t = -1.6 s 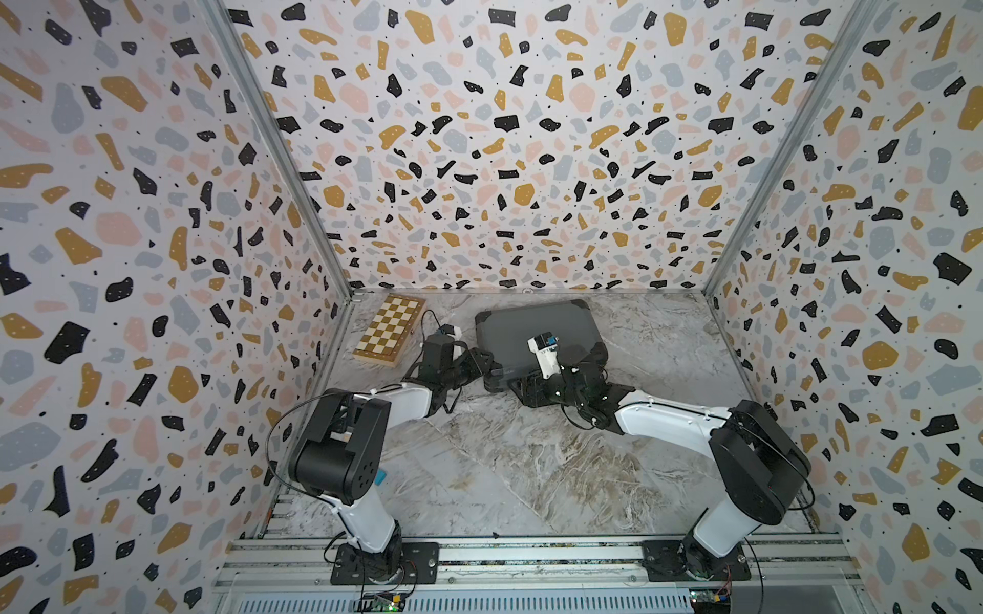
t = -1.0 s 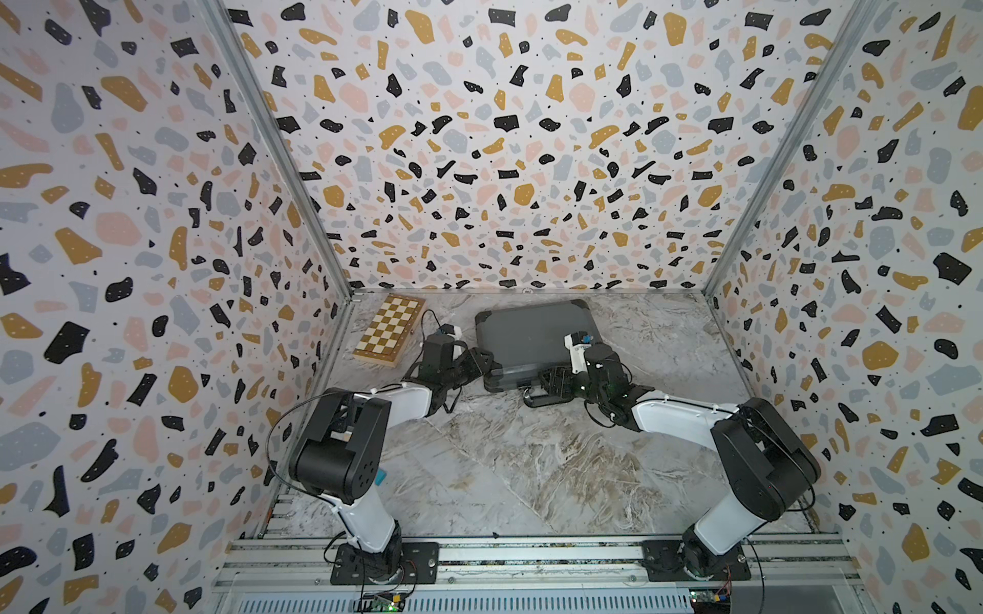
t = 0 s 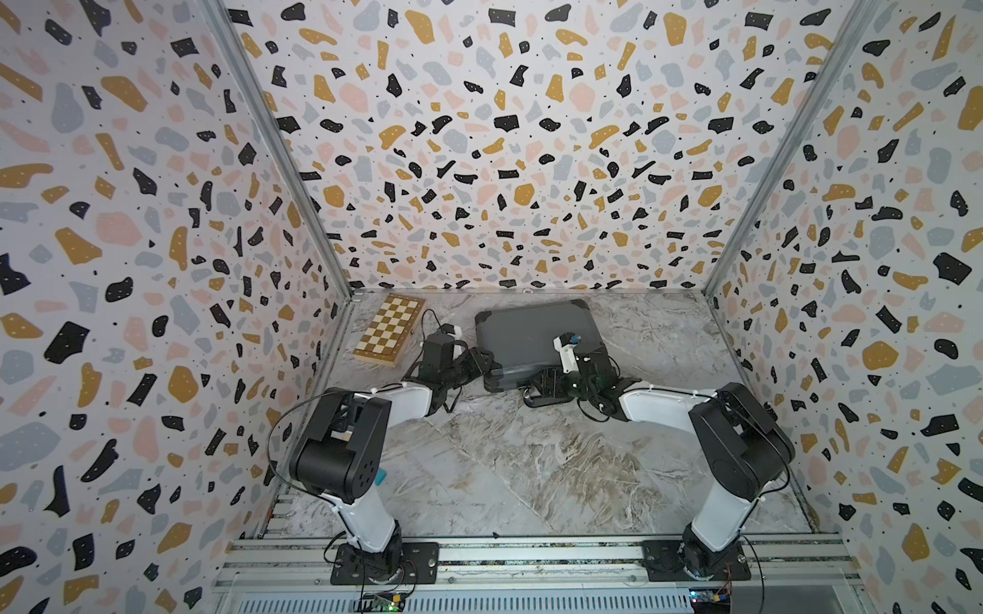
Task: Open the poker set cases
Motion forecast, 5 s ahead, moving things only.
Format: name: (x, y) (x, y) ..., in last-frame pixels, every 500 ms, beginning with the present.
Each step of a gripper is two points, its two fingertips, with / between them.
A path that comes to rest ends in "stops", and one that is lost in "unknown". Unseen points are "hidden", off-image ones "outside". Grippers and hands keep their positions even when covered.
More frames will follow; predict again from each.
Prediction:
dark grey poker set case: (539, 347) (539, 347) (539, 347) (539, 347) (539, 347) (539, 347) (531, 349) (522, 351) stops
left gripper: (481, 348)/(495, 361) (477, 358)/(489, 369) (473, 367)/(484, 377) (471, 374)/(479, 383) (475, 370)/(479, 379) (468, 370)/(473, 379) (468, 370)/(473, 379) (468, 370)/(473, 379) (464, 371)/(469, 382) (456, 373)/(462, 385) (455, 374)/(461, 385)
right gripper: (533, 382)/(536, 371) (547, 386)/(550, 374) (561, 389)/(565, 377) (578, 385)/(582, 373) (604, 353)/(613, 341) (588, 341)/(596, 332) (579, 348)/(588, 339) (569, 356)/(581, 347) (566, 359)/(578, 350) (567, 353)/(580, 343) (570, 330)/(582, 320)

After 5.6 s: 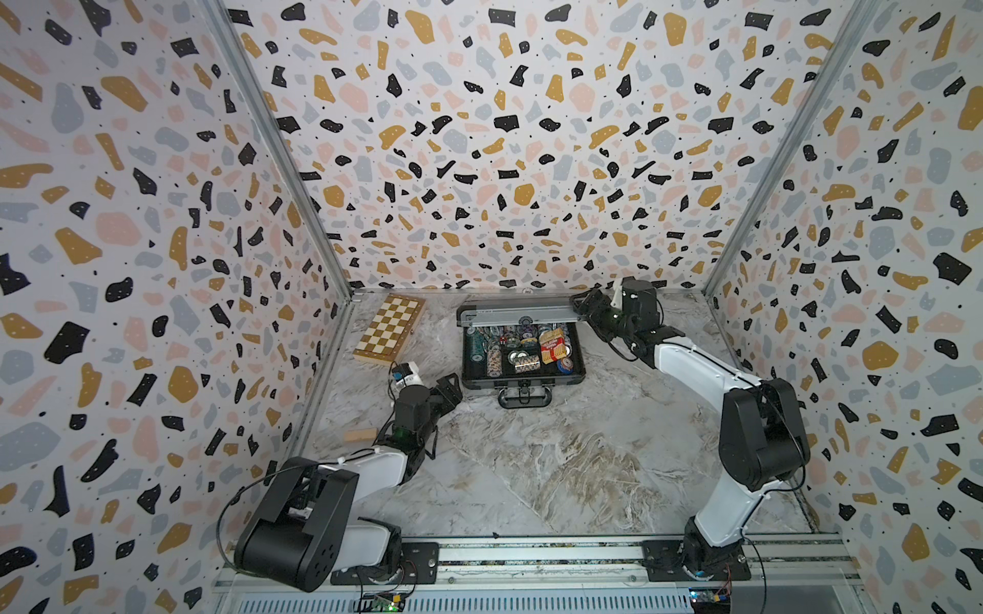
dark grey poker set case: (521, 345) (521, 333) (521, 320) (516, 308) (515, 305) (515, 305) (515, 305) (515, 305) (514, 306) (504, 309) (495, 312)
left gripper: (455, 375)/(461, 385) (455, 375)/(461, 385) (455, 375)/(461, 385) (455, 375)/(461, 385) (463, 369)/(471, 381) (468, 350)/(478, 362) (468, 337)/(476, 347) (468, 332)/(474, 344) (464, 325)/(470, 339) (452, 319)/(456, 332) (441, 316)/(444, 328)
right gripper: (570, 302)/(582, 293) (567, 282)/(579, 273) (563, 257)/(574, 249) (559, 263)/(570, 253) (584, 309)/(595, 298) (589, 336)/(601, 325) (576, 336)/(585, 325) (569, 340)/(575, 329) (566, 349)/(569, 339) (554, 360)/(558, 349) (544, 367)/(547, 356)

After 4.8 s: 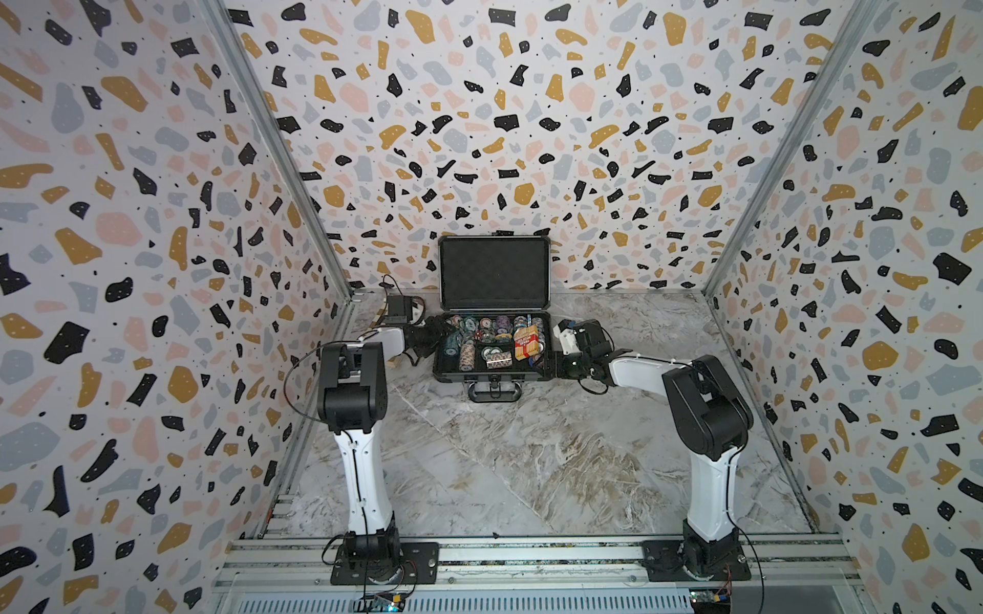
left gripper: (441, 316)/(444, 328) (441, 315)/(445, 328) (441, 315)/(446, 326) (442, 315)/(448, 325) (454, 319)/(462, 330) (468, 348)/(476, 360) (481, 385)/(491, 397) (475, 383)/(484, 395) (468, 381)/(477, 392) (435, 376)/(458, 382) (379, 387)/(428, 375)
right gripper: (545, 367)/(548, 356) (545, 366)/(548, 355) (547, 364)/(553, 353) (551, 361)/(562, 350) (587, 361)/(595, 351) (623, 379)/(630, 366) (648, 402)/(656, 384) stops

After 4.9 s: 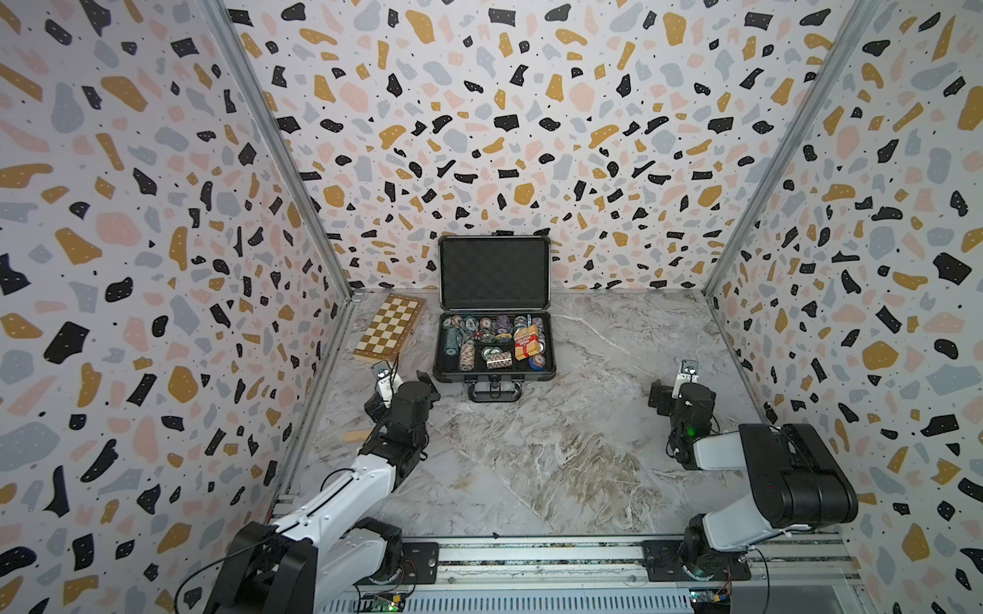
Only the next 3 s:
left gripper: (376, 388)/(425, 373) (393, 379)/(442, 387) (379, 385)/(430, 387) stops

